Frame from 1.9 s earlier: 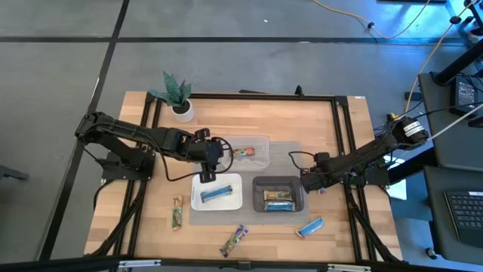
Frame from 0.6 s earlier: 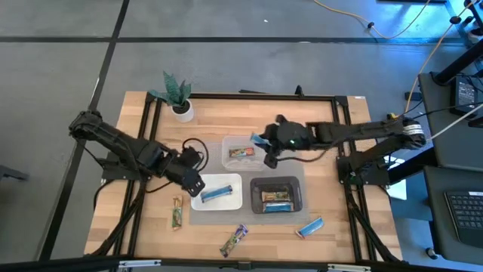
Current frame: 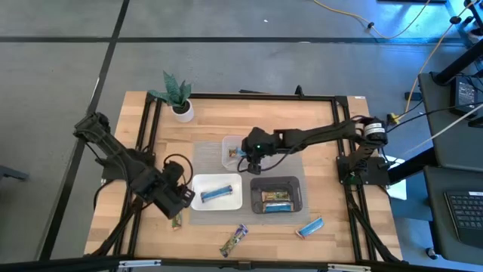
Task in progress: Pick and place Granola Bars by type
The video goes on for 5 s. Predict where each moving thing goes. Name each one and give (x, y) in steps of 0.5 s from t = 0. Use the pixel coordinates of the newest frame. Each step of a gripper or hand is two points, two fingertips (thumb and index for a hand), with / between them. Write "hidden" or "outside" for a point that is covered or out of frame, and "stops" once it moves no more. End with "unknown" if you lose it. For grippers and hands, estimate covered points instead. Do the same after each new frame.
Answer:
green granola bar: (177, 212) hidden hidden hidden hidden hidden hidden hidden (242, 155) (269, 178) (277, 189)
robot's left gripper: (176, 185)/(185, 190) (172, 197)/(181, 200) (170, 205)/(180, 207) (171, 207)/(180, 209) (175, 213)/(185, 215) (176, 215)/(181, 216) (164, 201)/(169, 203) (190, 166)/(194, 169) (240, 159)/(241, 165) (267, 179)/(266, 185) (275, 187)/(275, 192)
robot's right gripper: (242, 157)/(243, 150) (243, 158)/(244, 152) (242, 160)/(243, 153) (243, 162)/(244, 152) (243, 162)/(245, 152) (243, 162)/(245, 152) (247, 161)/(249, 151) (264, 171)/(267, 162) (286, 190)/(290, 181) (306, 213)/(308, 203) (319, 218)/(320, 207)

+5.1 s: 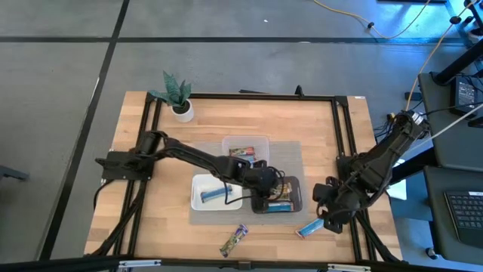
green granola bar: (278, 190) (275, 195) (275, 196) (275, 199) (274, 199) (272, 200) (271, 200) hidden hidden (270, 199) (270, 199)
blue granola bar: (309, 227) (309, 227) (309, 227) hidden hidden hidden hidden hidden (257, 188) (246, 163) (249, 159)
robot's left gripper: (274, 188)/(274, 193) (270, 195)/(270, 200) (271, 196)/(271, 201) (270, 197)/(271, 205) (275, 190)/(275, 200) (258, 177)/(260, 187) (252, 175)/(254, 186) (241, 182)/(243, 193) (230, 209)/(231, 220) (224, 230)/(226, 240) (227, 231)/(229, 241)
robot's right gripper: (319, 218)/(320, 206) (314, 219)/(314, 207) (313, 229)/(311, 216) (313, 234)/(310, 222) (311, 234)/(308, 222) (311, 231)/(309, 223) (313, 233)/(311, 226) (309, 228)/(307, 220) (264, 191)/(262, 184) (241, 163)/(240, 156) (247, 158)/(248, 152)

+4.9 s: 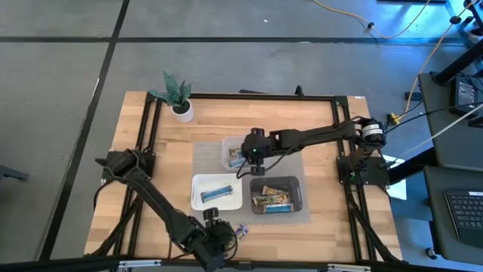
purple granola bar: (234, 240) (234, 240) (234, 240) (234, 240) (234, 240) (234, 240) (234, 240) (234, 240) (234, 240) (232, 235) (230, 229)
robot's left gripper: (227, 231)/(229, 241) (228, 229)/(229, 239) (226, 234)/(227, 244) (229, 230)/(232, 239) (233, 234)/(236, 243) (235, 228)/(241, 240) (235, 232)/(242, 244) (232, 233)/(239, 243) (230, 234)/(236, 243) (231, 234)/(235, 241) (235, 241)/(238, 246)
robot's right gripper: (246, 158)/(246, 151) (250, 159)/(250, 153) (250, 161)/(250, 154) (248, 164)/(250, 152) (273, 210)/(272, 193) (298, 227)/(301, 210) (301, 225)/(305, 208) (303, 222)/(306, 206) stops

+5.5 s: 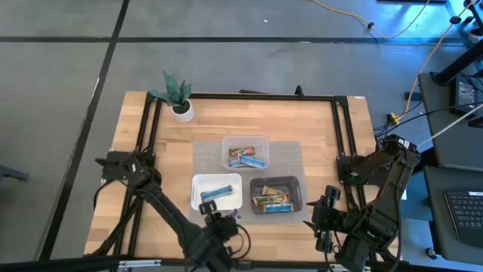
purple granola bar: (228, 224) hidden hidden hidden hidden (221, 203) stops
robot's left gripper: (224, 217)/(226, 222) (222, 196)/(223, 202) (216, 193)/(218, 198) (223, 191)/(224, 196) (221, 194)/(221, 202) (226, 175)/(226, 185) (237, 165)/(235, 175) (198, 138)/(200, 147) (189, 137)/(191, 145) (187, 135)/(189, 142) (188, 134)/(190, 141)
robot's right gripper: (304, 220)/(307, 204) (303, 219)/(307, 202) (299, 212)/(303, 196) (296, 207)/(301, 192) (292, 206)/(297, 190) (270, 198)/(272, 182) (250, 185)/(249, 170) (287, 164)/(287, 150) (301, 159)/(300, 147) (306, 150)/(306, 139) (304, 148)/(305, 137)

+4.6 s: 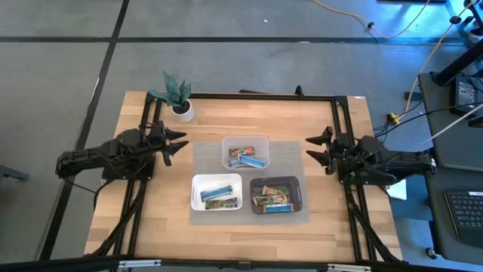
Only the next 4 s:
human hand: outside outside outside outside outside outside (478, 247)/(472, 247) (469, 240)/(464, 242) (469, 240)/(464, 242)

